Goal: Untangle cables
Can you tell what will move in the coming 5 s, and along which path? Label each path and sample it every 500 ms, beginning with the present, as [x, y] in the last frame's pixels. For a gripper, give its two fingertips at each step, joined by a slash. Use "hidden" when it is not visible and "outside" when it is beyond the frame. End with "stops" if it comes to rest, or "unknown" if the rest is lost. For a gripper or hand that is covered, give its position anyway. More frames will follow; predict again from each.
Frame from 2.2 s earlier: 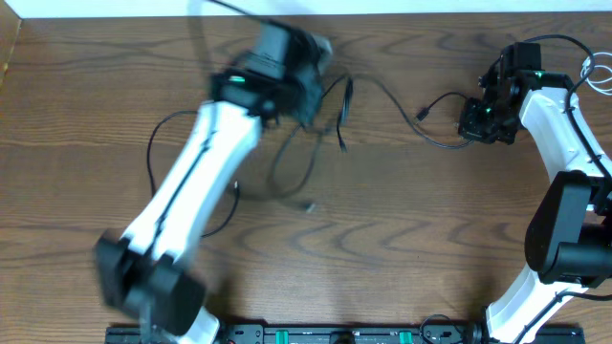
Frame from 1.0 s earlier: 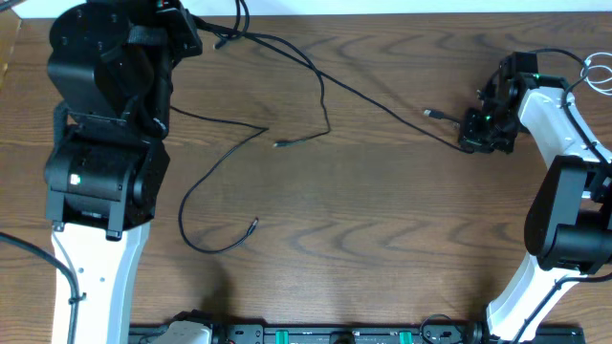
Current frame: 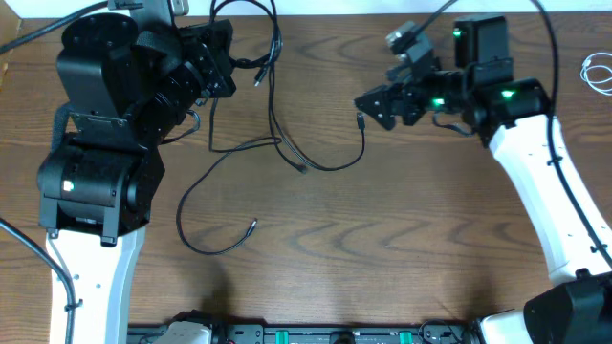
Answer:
long black cable: [234, 147] [241, 149] [251, 152] [265, 159] [281, 152] [302, 153] [341, 166] [341, 166] [341, 166] [341, 166] [330, 163]
short black cable: [289, 124] [291, 120] [307, 125] [335, 134] [344, 122] [364, 119] [413, 119] [413, 119] [413, 119] [413, 119] [392, 125]
robot's left gripper: [226, 24]/[229, 24] [247, 50]/[249, 49] [276, 73]/[278, 72] [317, 94]/[319, 94] [330, 108]/[331, 108] [326, 126]/[328, 126] [274, 123]/[276, 123] [315, 88]/[341, 93] [388, 94]/[419, 107] [403, 91]/[431, 104] [419, 105]/[422, 107]
robot's right gripper: [355, 101]/[383, 77] [322, 97]/[341, 65] [327, 87]/[337, 60] [325, 77]/[339, 60] [356, 53]/[359, 52] [407, 59]/[408, 59] [496, 60]/[497, 60] [485, 76]/[502, 82] [486, 91]/[504, 98] [480, 107]/[497, 114] [480, 104]/[498, 111]

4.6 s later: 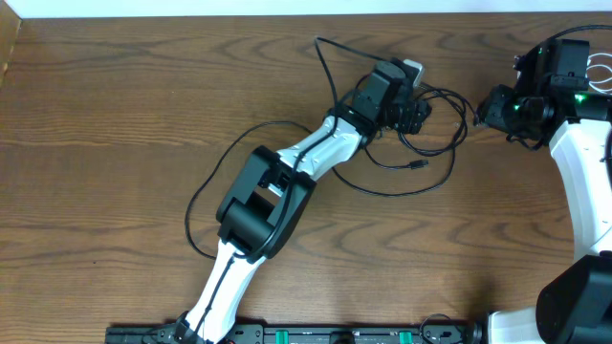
long black cable: [341, 166] [327, 162] [312, 158] [309, 157] [307, 156] [314, 155] [335, 152] [341, 151] stops
short black cable: [413, 119] [387, 127] [361, 134] [356, 133] [350, 132] [343, 136] [328, 146] stops
robot's left gripper: [405, 97]/[431, 108] [419, 106]/[421, 107] [381, 75]/[383, 76] [368, 63]/[370, 64] [348, 54]/[350, 54] [324, 47]/[325, 48] [145, 9]/[147, 9] [166, 44]/[168, 43] [291, 110]/[307, 106] [327, 136]/[349, 133] [339, 145]/[362, 142]
robot's right gripper: [480, 108]/[497, 114] [480, 105]/[498, 111] [467, 96]/[483, 101] [409, 98]/[428, 98] [378, 127]/[398, 118] [386, 128]/[386, 128] [446, 130]/[446, 130] [457, 134]/[457, 134] [455, 137]/[455, 137] stops

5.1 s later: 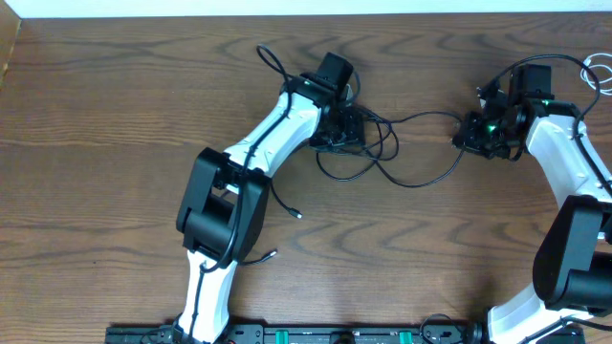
long black cable: [344, 151] [344, 151] [344, 151] [344, 151] [341, 152] [338, 153] [340, 155] [345, 159] [350, 163] [351, 162] [350, 158]
short black cable: [330, 150] [330, 150] [330, 150] [330, 150] [309, 137] [288, 125] [270, 124] [255, 132] [239, 140] [234, 141] [234, 138]
robot's left gripper: [342, 145]/[365, 142] [340, 148]/[364, 144] [324, 147]/[349, 145] [327, 149]/[352, 148] [332, 146]/[334, 146] [204, 45]/[206, 44] [162, 52]/[164, 52] [125, 60]/[127, 59] [176, 66]/[178, 66] [162, 75]/[164, 75] [162, 77]/[164, 76]
robot's right gripper: [455, 140]/[455, 140] [455, 140]/[455, 140] [455, 140]/[455, 140] [455, 140]/[455, 140] [456, 140]/[456, 140] [461, 142]/[461, 142] [475, 156]/[475, 156] [495, 157]/[501, 160] [418, 119]/[442, 116] [344, 150]/[365, 135] [348, 168]/[357, 157]

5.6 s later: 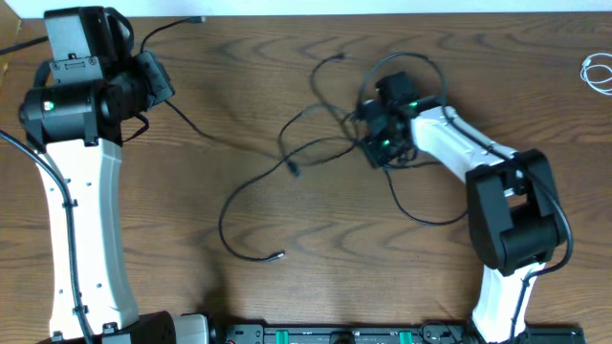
long black cable: [349, 153] [406, 145] [407, 143] [408, 143] [408, 143] [408, 143] [410, 144] [410, 144] [410, 144] [408, 143] [405, 141]
short black cable: [234, 134] [260, 117] [256, 150] [256, 167] [292, 172] [279, 162] [279, 162] [279, 162] [279, 162] [268, 162] [257, 161]
robot's left gripper: [151, 80]/[152, 79] [98, 93]/[100, 92] [39, 133]/[41, 132] [78, 125]/[81, 124] [210, 120]/[236, 119] [317, 141]/[338, 149] [355, 147]/[375, 158] [389, 158]/[408, 175] [388, 154]/[402, 166] [383, 173]/[384, 174] [343, 166]/[345, 167]
robot's right gripper: [374, 153]/[374, 153] [424, 141]/[424, 141] [427, 143]/[427, 143] [426, 143]/[426, 143] [424, 144]/[424, 144] [421, 144]/[421, 144] [426, 142]/[426, 142] [425, 142]/[425, 142] [425, 143]/[425, 143] [425, 143]/[425, 143] [418, 125]/[418, 125]

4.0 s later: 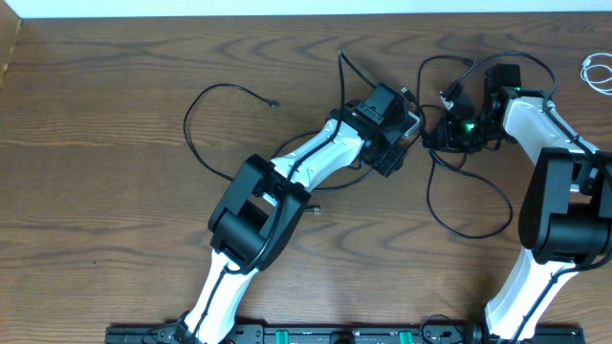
short black cable: [279, 162] [268, 162] [256, 161] [236, 155] [212, 150] [200, 148] [247, 134] [320, 113] [307, 141] [295, 156] [290, 153]
robot's left gripper: [388, 155]/[401, 166] [380, 175]/[381, 175] [343, 168]/[344, 169] [290, 126]/[291, 126] [212, 111]/[214, 111] [196, 121]/[215, 118] [234, 116]/[235, 115] [349, 46]/[351, 46] [340, 75]/[342, 75] [279, 119]/[280, 119] [248, 147]/[250, 147]
robot's right gripper: [425, 143]/[425, 143] [425, 143]/[425, 143] [417, 124]/[417, 124] [415, 130]/[416, 131] [408, 132]/[414, 134] [404, 133]/[413, 135] [400, 134]/[410, 135] [398, 132]/[409, 134] [405, 138]/[417, 140] [386, 143]/[398, 144] [358, 139]/[372, 135]

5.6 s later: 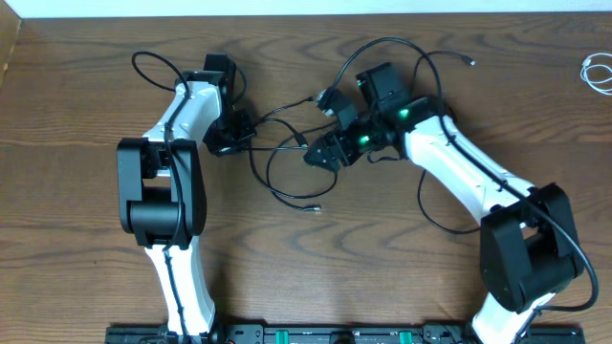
short black cable: [287, 151] [287, 151] [280, 160] [279, 166] [343, 116] [504, 96] [592, 104] [608, 180] [580, 113] stops
robot's left gripper: [240, 151]/[241, 150] [240, 150]/[241, 150] [239, 149]/[240, 148] [238, 149]/[243, 147] [204, 107]/[246, 90] [196, 103]/[241, 86] [196, 104]/[241, 87] [201, 104]/[246, 88] [205, 104]/[250, 89] [216, 103]/[262, 90] [223, 110]/[269, 99]
robot's right gripper: [305, 159]/[325, 143] [285, 183]/[305, 163] [266, 194]/[279, 183] [273, 194]/[273, 194] [334, 83]/[334, 83] outside outside outside outside outside [466, 65]/[500, 70]

